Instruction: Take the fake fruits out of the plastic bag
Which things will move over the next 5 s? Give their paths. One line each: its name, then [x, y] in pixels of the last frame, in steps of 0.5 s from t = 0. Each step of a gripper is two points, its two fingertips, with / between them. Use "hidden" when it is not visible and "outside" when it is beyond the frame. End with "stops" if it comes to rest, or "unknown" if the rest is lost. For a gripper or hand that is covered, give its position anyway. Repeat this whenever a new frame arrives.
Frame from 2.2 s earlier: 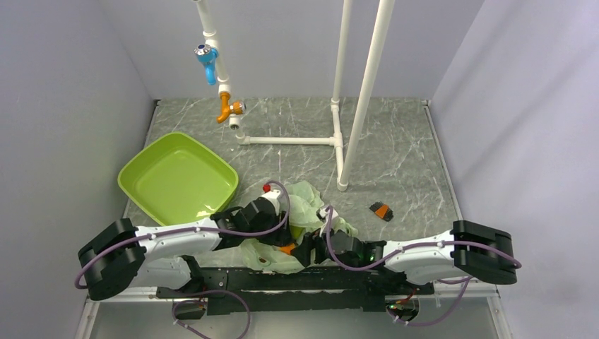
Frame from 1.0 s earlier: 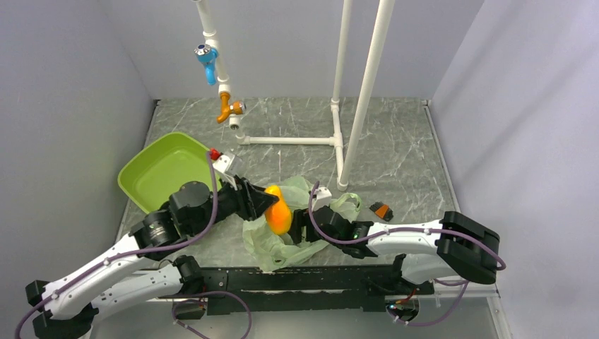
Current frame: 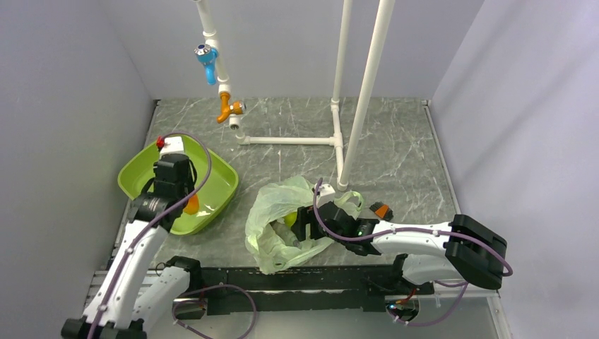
robot's left gripper: [172, 184]/[184, 182] [166, 193]/[193, 187] [209, 182]/[231, 181] [260, 200]/[276, 208] [271, 214]/[290, 223] [269, 217]/[290, 227] [255, 215]/[278, 221] [256, 212]/[275, 216] [258, 215]/[277, 219] [258, 215]/[278, 220] [242, 220]/[264, 224]
robot's right gripper: [292, 227]/[311, 221] [292, 227]/[311, 221] [291, 226]/[310, 219] [290, 224]/[309, 218] [292, 224]/[311, 218] [292, 224]/[311, 217] [292, 224]/[311, 217] [293, 225]/[312, 218] [287, 220]/[305, 213] [280, 216]/[297, 208] [275, 217]/[293, 207]

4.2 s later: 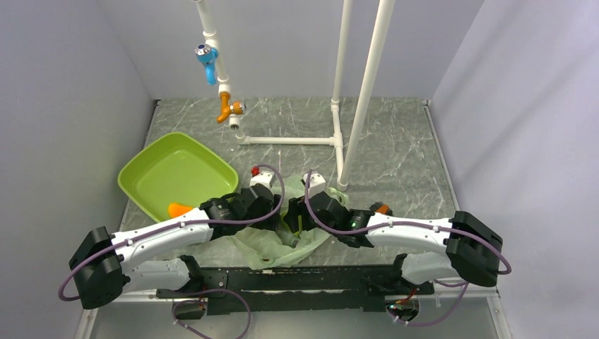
green pear: [294, 225] [294, 225] [294, 226] [294, 226] [290, 227] [285, 229] [287, 232] [286, 233] hidden [264, 211] [224, 192]
robot's left gripper: [258, 215]/[278, 220] [253, 216]/[274, 220] [241, 221]/[262, 224] [246, 218]/[267, 222] [241, 217]/[264, 221] [229, 205]/[252, 209] [230, 215]/[253, 219] [233, 218]/[256, 222] [232, 220]/[255, 224] [217, 217]/[240, 219] [195, 212]/[216, 214]
robot's right gripper: [285, 218]/[302, 211] [278, 215]/[296, 206] [273, 218]/[291, 208] [272, 214]/[287, 206] [278, 209]/[294, 201] [273, 206]/[273, 206] [282, 220]/[285, 218] [283, 232]/[300, 220] [282, 234]/[297, 222] [271, 210]/[288, 198] [215, 186]/[233, 175]

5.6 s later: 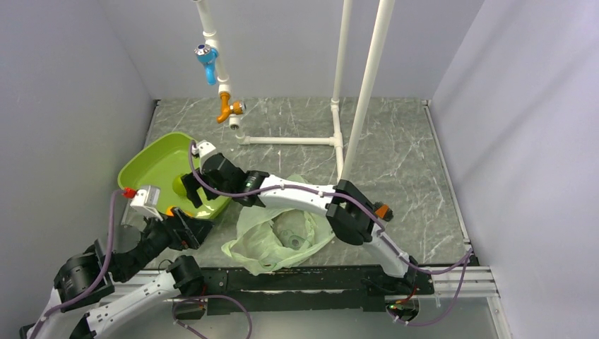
green pear: [184, 185] [163, 174] [169, 177] stops
pale green plastic bag: [283, 227] [283, 227] [284, 227] [287, 225] [292, 223] [283, 219] [279, 218] [278, 219] [283, 217] [287, 215] [288, 221]
robot's left gripper: [196, 218]/[216, 220] [217, 212]/[239, 216] [278, 209]/[296, 218] [290, 220]/[304, 226] [270, 216]/[290, 221] [245, 195]/[270, 201] [259, 210]/[278, 220] [268, 210]/[286, 221] [268, 196]/[285, 211] [270, 197]/[279, 204] [281, 206]/[283, 208]
robot's right gripper: [189, 197]/[211, 181] [251, 191]/[272, 170] [301, 211]/[320, 188] [314, 193]/[323, 188] [313, 187]/[313, 187] [314, 194]/[314, 194] [305, 198]/[305, 198] [303, 198]/[304, 197] [306, 195]/[306, 195] [313, 199]/[313, 199] [309, 201]/[309, 201]

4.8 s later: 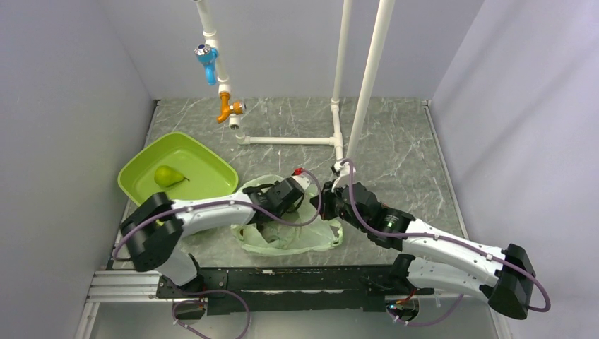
bunch of dark red grapes: hidden [280, 223] [282, 226] [283, 211] [256, 177] [209, 176] [194, 169] [191, 166] [190, 175] [188, 181] [185, 186]
pale green plastic bag: [286, 215] [290, 228] [289, 231] [288, 224] [279, 206] [271, 200] stops
small bright green fruit: hidden hidden [286, 205] hidden [289, 189] stops
small dark brown fruit: [261, 228] [268, 244] [270, 250] [272, 245] [267, 228] [264, 214] [262, 209] stops
robot's left gripper: [274, 203]/[276, 205] [281, 215]/[283, 217] [286, 222]/[287, 224] [290, 206]/[291, 208] [255, 154]/[258, 155] [193, 160]/[196, 160] [169, 165]/[172, 165] [165, 130]/[168, 130] [176, 162]/[179, 162] [163, 181]/[186, 173] [174, 172]/[203, 168]
robot's right gripper: [311, 200]/[311, 199] [308, 194]/[308, 194] [299, 182]/[299, 182] [305, 178]/[305, 178] [314, 166]/[314, 166] [315, 172]/[316, 172] [316, 173]/[316, 173] [313, 175]/[313, 175] [310, 176]/[311, 176] [306, 186]/[316, 181] [303, 190]/[328, 176]

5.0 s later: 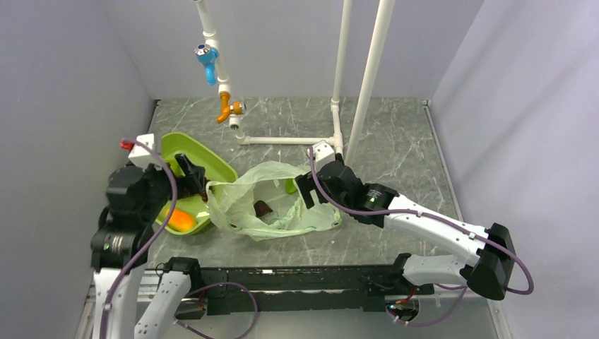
pale green plastic bag: [272, 200] [278, 202] [284, 204] [288, 206] [291, 207] [290, 206] [289, 207] [291, 215] [292, 223] [295, 221] [298, 219]
small bright green fruit: [291, 185] [291, 186] [291, 186] hidden hidden hidden hidden hidden [302, 209] hidden hidden
robot's left gripper: [174, 171]/[203, 168] [233, 190]/[248, 198] [273, 209]/[292, 222] [279, 197]/[292, 203] [287, 187]/[303, 194] [289, 185]/[305, 192] [279, 192]/[293, 198] [274, 201]/[290, 209] [286, 203]/[307, 214] [296, 195]/[313, 205] [306, 203]/[308, 203]
robot's right gripper: [303, 190]/[328, 176] [313, 192]/[321, 187] [316, 190]/[316, 189] [320, 196]/[320, 196] [322, 196]/[322, 195] [324, 196]/[324, 196] [316, 205]/[316, 205] [292, 206]/[292, 205] [321, 213]/[321, 213] [330, 222]/[330, 222] [330, 220]/[331, 220]

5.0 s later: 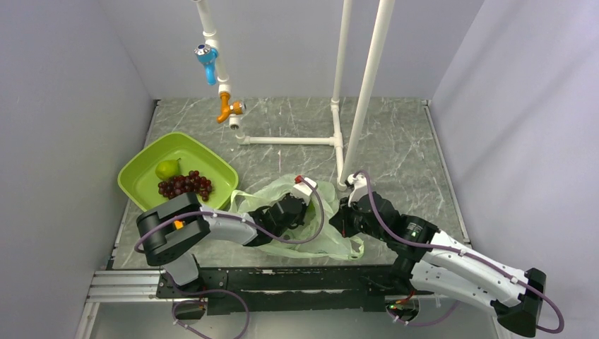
pale green plastic bag: [298, 219] [300, 220] [302, 220] [304, 217] [306, 214] [305, 212] stops
robot's left gripper: [307, 203]/[308, 203] [303, 201]/[307, 203] [301, 199]/[318, 209] [309, 195]/[331, 206] [314, 198]/[322, 202] [307, 207]/[310, 208] [296, 203]/[316, 209] [304, 201]/[324, 195] [298, 198]/[313, 190] [295, 201]/[314, 193] [301, 197]/[322, 185]
robot's right gripper: [330, 220]/[331, 220] [330, 219]/[330, 219] [335, 214]/[335, 214] [333, 215]/[333, 215] [336, 214]/[336, 214] [339, 211]/[339, 211] stops

